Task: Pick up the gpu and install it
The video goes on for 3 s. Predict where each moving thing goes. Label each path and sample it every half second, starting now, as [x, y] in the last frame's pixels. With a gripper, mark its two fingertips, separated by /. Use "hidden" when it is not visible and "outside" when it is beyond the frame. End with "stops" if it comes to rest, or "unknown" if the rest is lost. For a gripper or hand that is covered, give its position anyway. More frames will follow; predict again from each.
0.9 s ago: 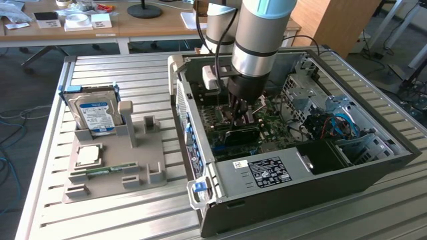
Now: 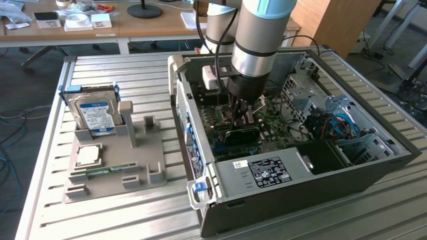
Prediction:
gripper: [234, 128]/[234, 128] [234, 126]/[234, 127] [235, 124]/[235, 124] [236, 120]/[236, 120] [237, 115]/[237, 115] [238, 111]/[238, 111] [240, 106]/[240, 106]

